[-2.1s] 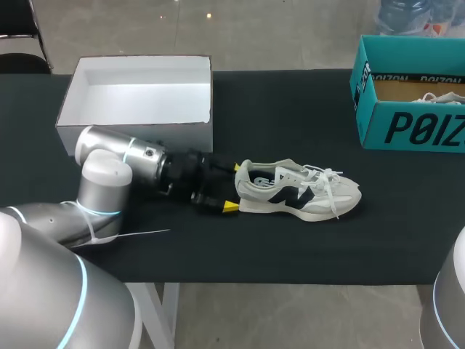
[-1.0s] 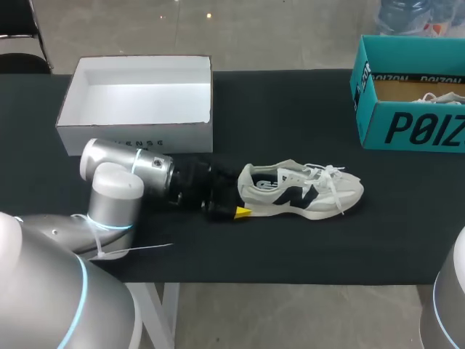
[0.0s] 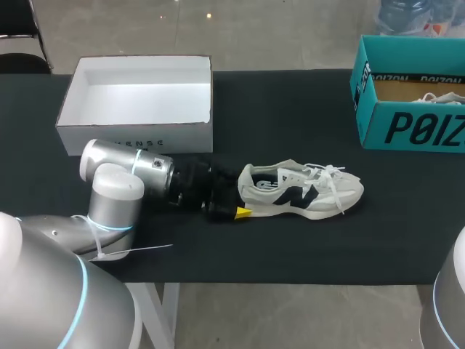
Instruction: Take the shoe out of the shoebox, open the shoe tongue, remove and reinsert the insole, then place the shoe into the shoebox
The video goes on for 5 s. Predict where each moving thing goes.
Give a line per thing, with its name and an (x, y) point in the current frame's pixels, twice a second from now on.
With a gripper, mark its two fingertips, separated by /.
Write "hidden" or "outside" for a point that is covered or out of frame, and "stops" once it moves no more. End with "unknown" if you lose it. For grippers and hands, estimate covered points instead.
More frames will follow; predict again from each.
robot's right gripper: outside outside (446, 83)/outside (404, 101)/(445, 99) (403, 102)/(443, 100) (389, 109)/(429, 107) (348, 121)/(388, 117) (302, 147)/(342, 142) (298, 147)/(336, 142) (286, 164)/(324, 159) (277, 176)/(314, 171)

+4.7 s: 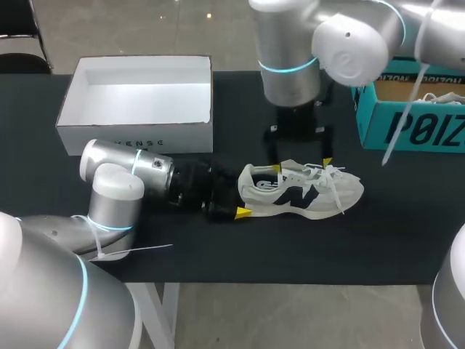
robot's right gripper: (282, 171)/(321, 167) (272, 176)/(309, 169) (269, 182)/(305, 174) (280, 180)/(296, 176) (288, 175)/(291, 174) (299, 168)/(300, 168) (321, 167)/(322, 167) (303, 172)/(322, 171) (322, 168)/(323, 168) (338, 170)/(339, 170) (309, 155)/(334, 152)

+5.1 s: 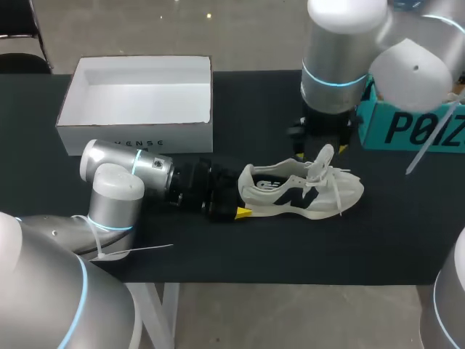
robot's right gripper: (303, 156)/(334, 150) (279, 184)/(311, 162) (287, 191)/(302, 160) (298, 184)/(298, 166) (282, 171)/(282, 171) (291, 170)/(291, 170) (297, 173)/(297, 172) (294, 178)/(294, 178) (291, 190)/(291, 188) (289, 199)/(290, 183) (288, 200)/(289, 187)

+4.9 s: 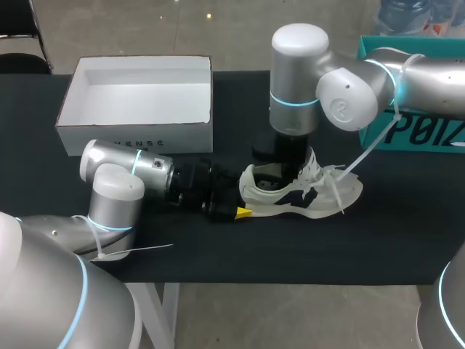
robot's right gripper: (288, 199)/(289, 187) (287, 196)/(288, 190) (287, 195)/(287, 195) (291, 188)/(291, 188) (297, 175)/(297, 175) (293, 189)/(293, 186) (289, 200)/(292, 184) (288, 204)/(292, 185) (286, 205)/(291, 188) (287, 198)/(289, 195) (290, 194)/(290, 194)

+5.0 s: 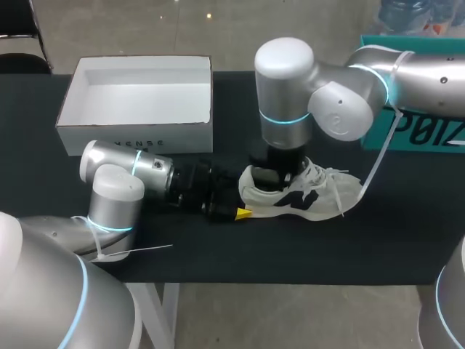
black insole: (299, 192) (299, 191) (300, 188) (303, 186) (305, 183) (293, 179) (282, 171) stops
robot's right gripper: (290, 194)/(290, 194) (292, 187)/(292, 187) (296, 177)/(296, 177) (307, 176)/(308, 176) (313, 175)/(313, 175) (294, 170)/(294, 170) (284, 157)/(284, 157) (275, 161)/(277, 153) (274, 164)/(282, 142) (272, 162)/(279, 142) (271, 156)/(273, 150)

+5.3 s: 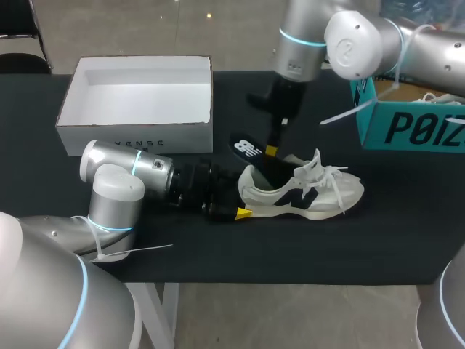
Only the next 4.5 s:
black insole: (278, 170) (278, 170) (278, 169) (276, 166) (274, 158) (272, 151) (269, 139) (267, 119) (270, 102) (276, 97)
robot's right gripper: (270, 155)/(270, 155) (270, 160)/(273, 154) (271, 158)/(272, 155) (273, 151)/(274, 151) (273, 136)/(273, 135) (268, 128)/(268, 128) (264, 116)/(264, 116) (270, 101)/(270, 100) (278, 84)/(278, 84) (284, 76)/(285, 76)

